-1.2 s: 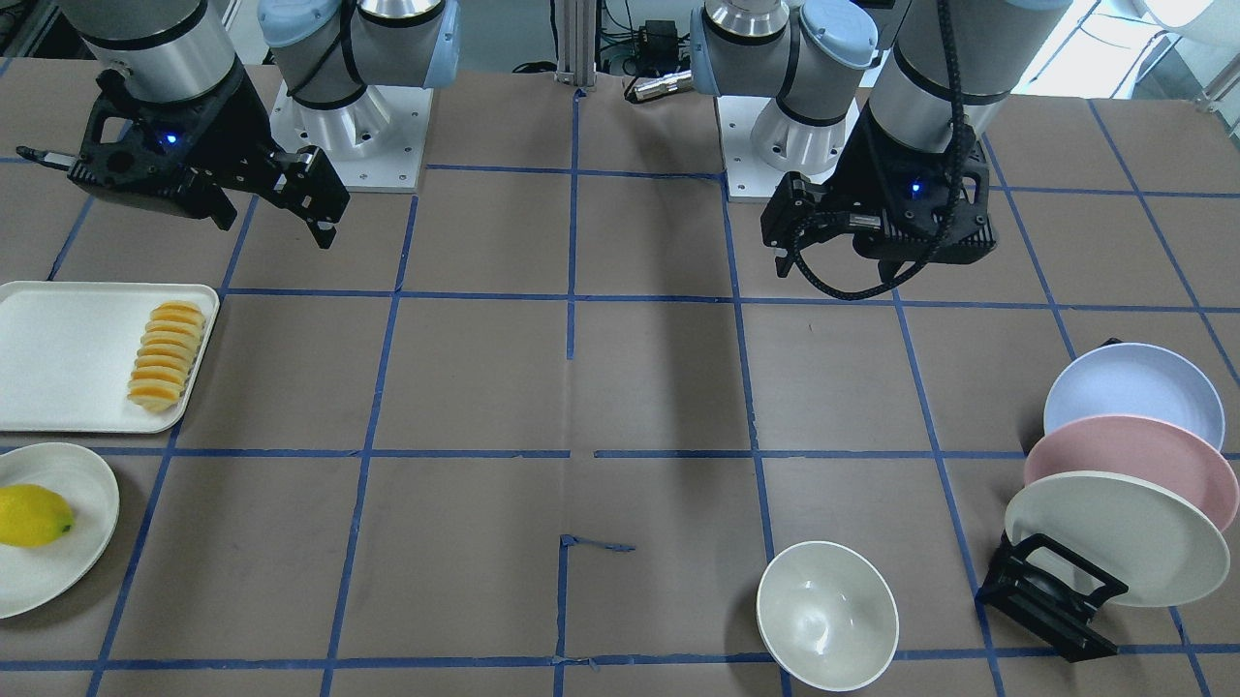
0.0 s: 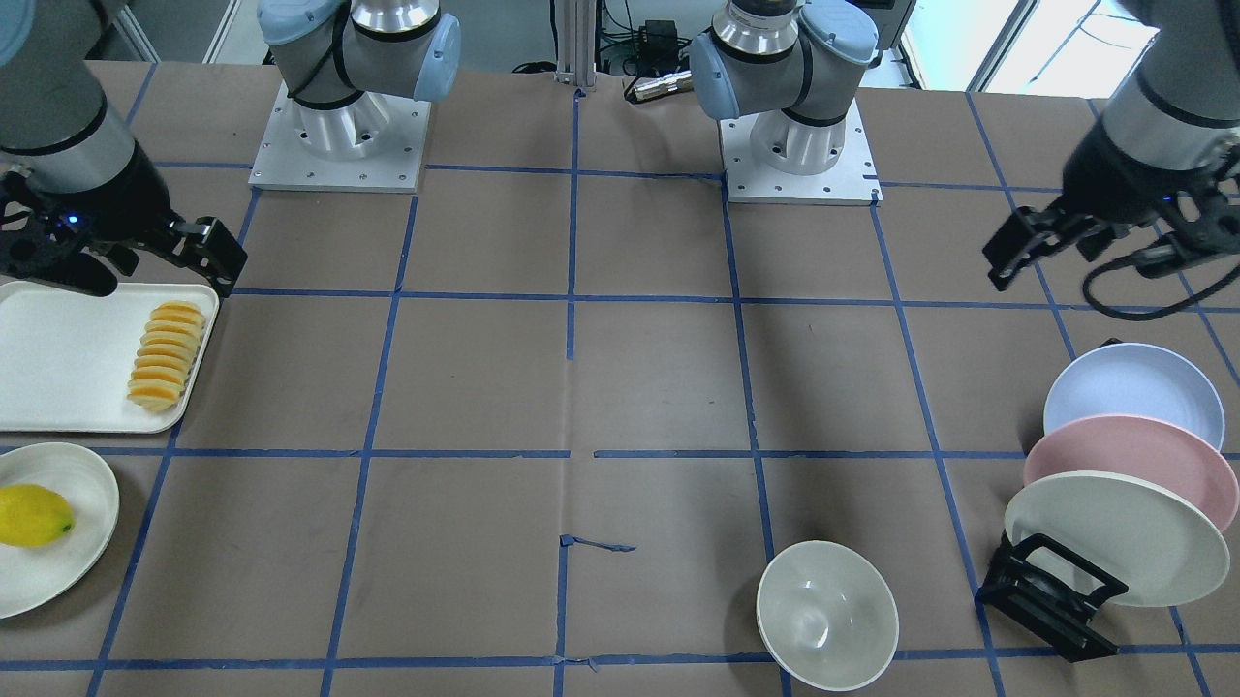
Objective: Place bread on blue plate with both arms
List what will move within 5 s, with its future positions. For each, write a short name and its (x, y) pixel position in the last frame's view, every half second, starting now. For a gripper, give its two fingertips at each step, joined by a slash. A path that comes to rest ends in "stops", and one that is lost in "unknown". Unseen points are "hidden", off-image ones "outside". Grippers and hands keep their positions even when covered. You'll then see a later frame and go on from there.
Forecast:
sliced bread loaf: (167, 354) (167, 354) (167, 354) (167, 354) (150, 346) (133, 338) (121, 330) (139, 323) (201, 316) (276, 307) (352, 301)
blue plate: (1133, 405) (1133, 405) (1133, 405) (1133, 405) (1133, 403) (1132, 402) (1129, 394) (1113, 354) (1025, 339) (917, 334) (797, 346)
robot's left gripper: (1077, 257)/(996, 284) (1202, 252)/(1140, 292) outside/(1183, 355) (1218, 340)/(1166, 387) (1210, 342)/(1172, 380) (1183, 366)/(1182, 366) (1185, 362)/(1185, 362) (1181, 317)/(1181, 317) (1123, 258)/(1123, 258) (1005, 291)/(1005, 291) (880, 349)/(880, 349)
robot's right gripper: (228, 290)/(138, 269) (161, 340)/(79, 325) (170, 364)/(97, 353) (196, 370)/(130, 361) (187, 366)/(149, 361) (156, 360)/(147, 359) (121, 344)/(110, 343) (138, 337)/(130, 337) (190, 328)/(181, 327) (275, 320)/(265, 318) (357, 312)/(348, 310)

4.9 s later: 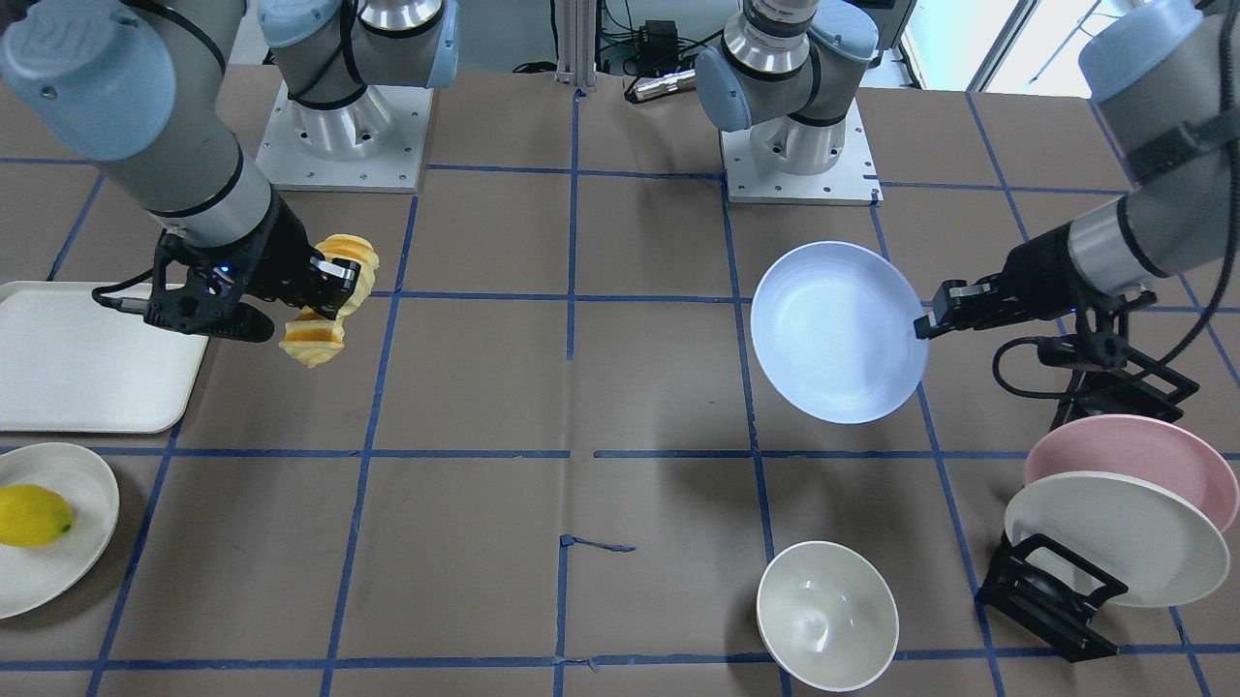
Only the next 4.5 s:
sliced bread loaf: (329, 300) (411, 302) (476, 335) (508, 366) (530, 397) (540, 413) (538, 419) stops
blue plate: (839, 331) (689, 383) (606, 419) (581, 429) (570, 434) stops
robot's left gripper: (918, 330)/(918, 330) (769, 395)/(769, 395) (680, 432)/(680, 432) (650, 443)/(650, 443) (660, 462)/(638, 454) (756, 478)/(693, 459) (811, 413)/(742, 402) (843, 320)/(764, 310) (843, 289)/(757, 278) (847, 275)/(761, 265)
robot's right gripper: (332, 314)/(323, 313) (416, 314)/(407, 312) (468, 338)/(460, 337) (529, 386)/(521, 386) (544, 413)/(536, 412) (561, 426)/(544, 425) (593, 422)/(525, 417) (557, 394)/(483, 387) (427, 324)/(345, 310) (353, 242)/(263, 226)

